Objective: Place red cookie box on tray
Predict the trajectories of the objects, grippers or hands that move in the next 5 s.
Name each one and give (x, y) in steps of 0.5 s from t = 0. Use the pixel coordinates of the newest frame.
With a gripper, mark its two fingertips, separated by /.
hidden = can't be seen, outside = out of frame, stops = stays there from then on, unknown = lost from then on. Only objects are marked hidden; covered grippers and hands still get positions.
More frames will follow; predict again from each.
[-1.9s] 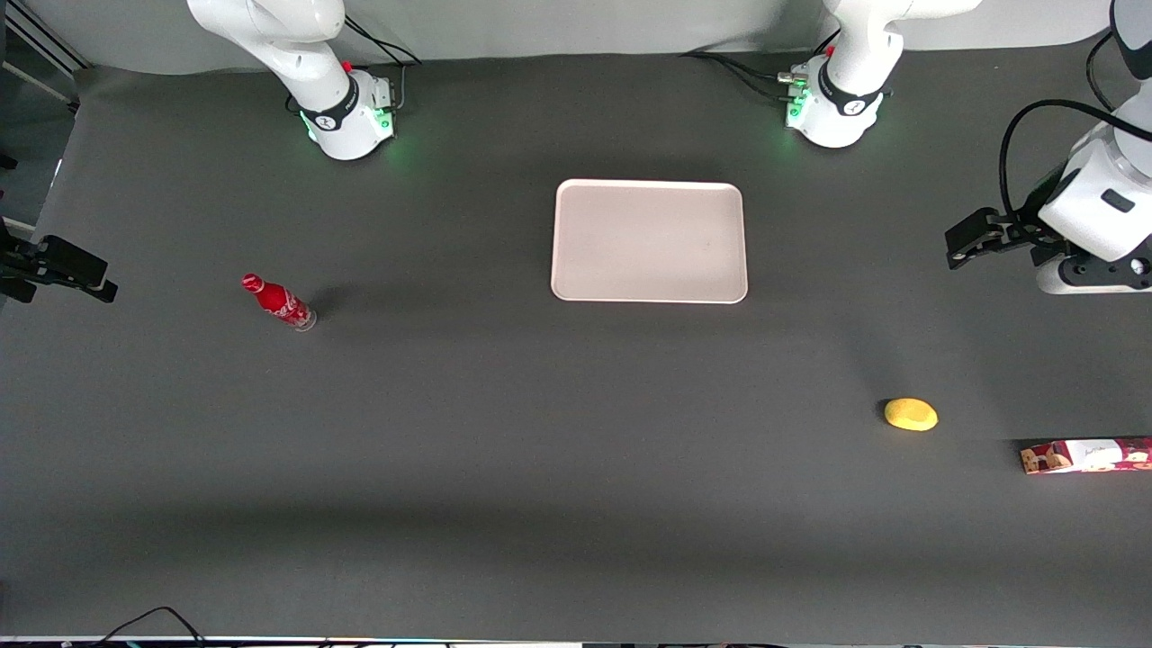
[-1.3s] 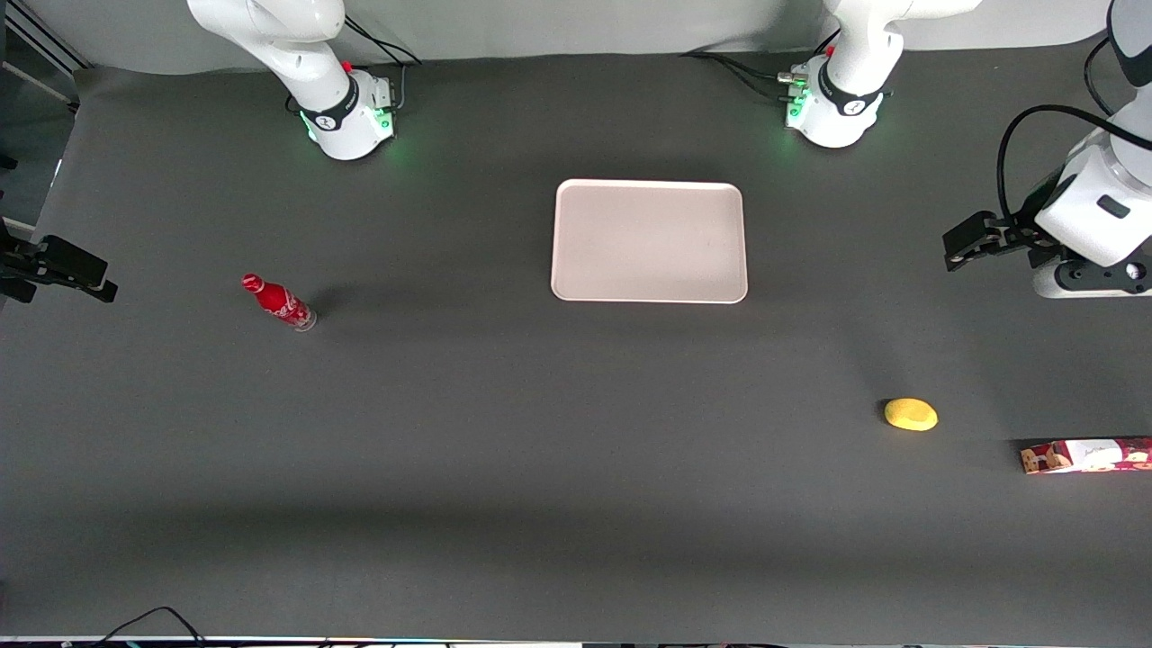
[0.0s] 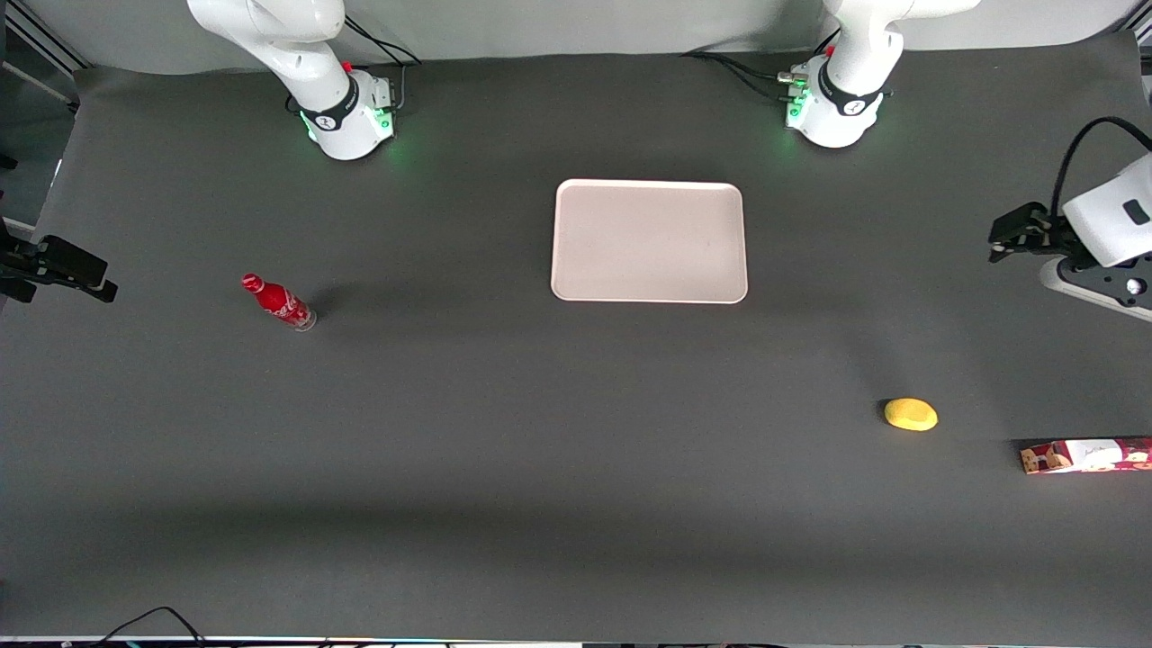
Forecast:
red cookie box: (1089, 455) (1089, 455) (1089, 455) (1089, 455) (1089, 455) (1089, 455) (1089, 455) (1089, 455) (1089, 454) (1106, 456) (1143, 460)
gripper: (992, 257)/(1069, 281) (1102, 297)/outside (1118, 337)/outside (1138, 379)/outside (1139, 392)/outside (1120, 406)/outside (1118, 413)/(1150, 464) (1094, 416)/(1124, 465) (1091, 431)/(1113, 466) (1103, 454)/(1108, 461) outside

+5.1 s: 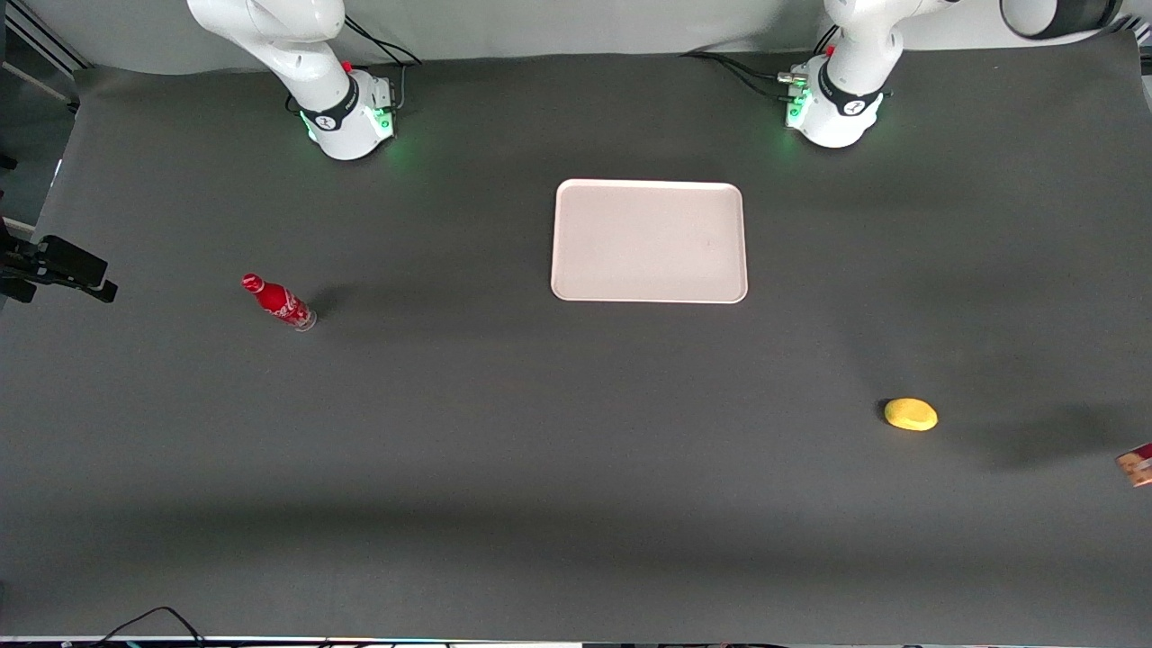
red cookie box: (1148, 461) (1071, 397) (994, 333) (913, 284) (822, 267) (742, 248) (721, 229) stops
gripper: outside outside (1065, 329)/(1072, 333) (862, 277)/(869, 278) (762, 262)/(768, 262) (727, 248)/(733, 248) (708, 230)/(713, 230) (712, 228)/(717, 228) (707, 227)/(718, 227) (692, 227)/(736, 228) (726, 241)/(780, 240)

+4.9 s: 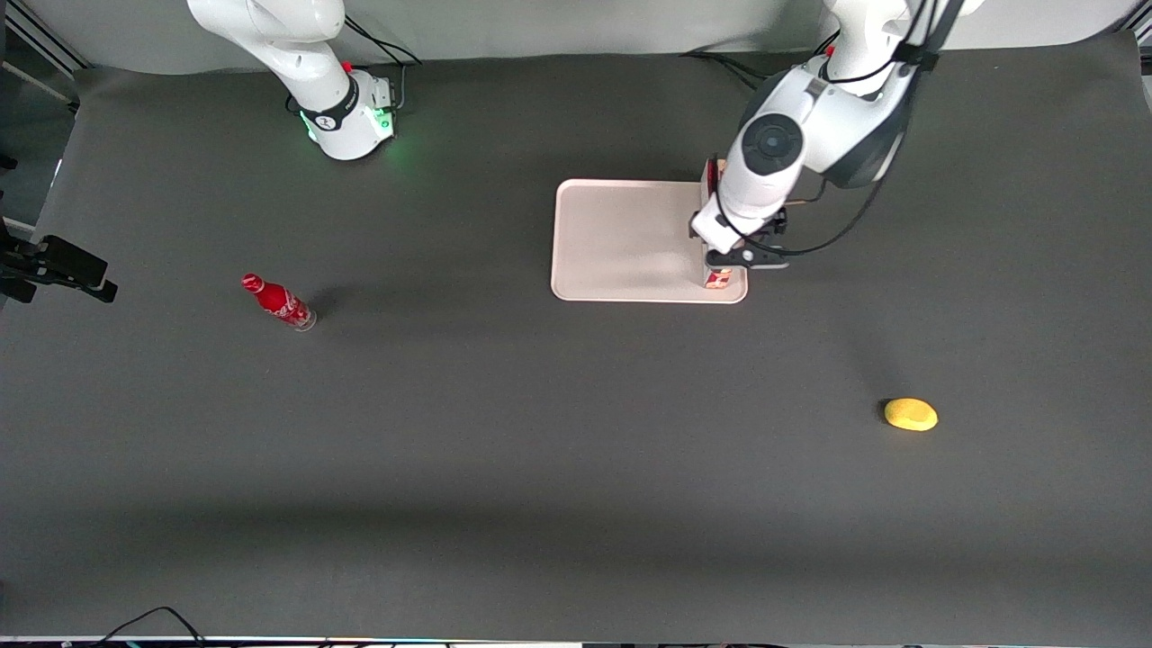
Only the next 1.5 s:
gripper: (707, 237)/(757, 236) (816, 250)/(882, 250) (905, 267)/(979, 267) (935, 275)/(1010, 273)

